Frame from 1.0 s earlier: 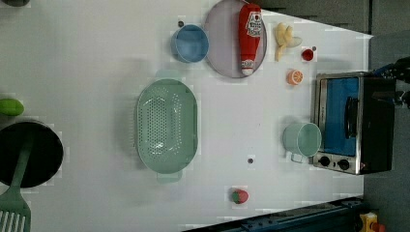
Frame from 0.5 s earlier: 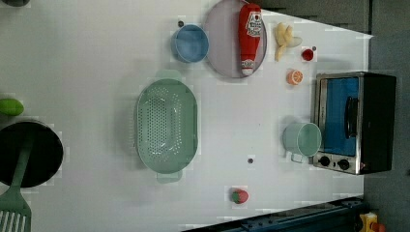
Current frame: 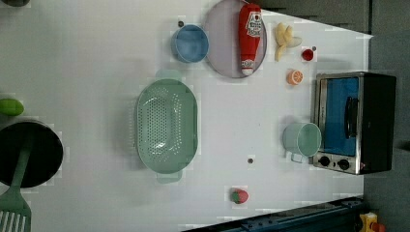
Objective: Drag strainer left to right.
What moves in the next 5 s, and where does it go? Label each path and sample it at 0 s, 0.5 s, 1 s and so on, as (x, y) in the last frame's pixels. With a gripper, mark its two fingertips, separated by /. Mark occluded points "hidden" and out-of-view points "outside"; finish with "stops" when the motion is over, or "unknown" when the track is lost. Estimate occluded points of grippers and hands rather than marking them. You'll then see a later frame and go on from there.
green oval strainer: (167, 126) (167, 126) (167, 126) (167, 126) (171, 127) (176, 127) (187, 127) (207, 125) (226, 123) (242, 123) (259, 122)
black robot gripper: outside (230, 144)/(258, 165) (191, 134)/(209, 163) (175, 123)/(186, 154) (178, 118)/(186, 148) (184, 113)/(189, 144) (196, 110)/(199, 140) (216, 109)/(219, 138) (233, 108)/(236, 137) (247, 109)/(250, 137) (262, 110)/(264, 137)

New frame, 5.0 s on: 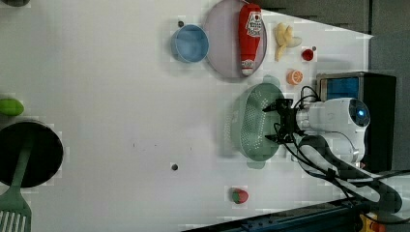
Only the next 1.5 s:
green oval strainer: (260, 122) (271, 124) (279, 124) (283, 124)
black robot gripper: (263, 110)/(265, 137) (275, 110)/(277, 135) (282, 110)/(285, 135) (284, 112)/(291, 135)

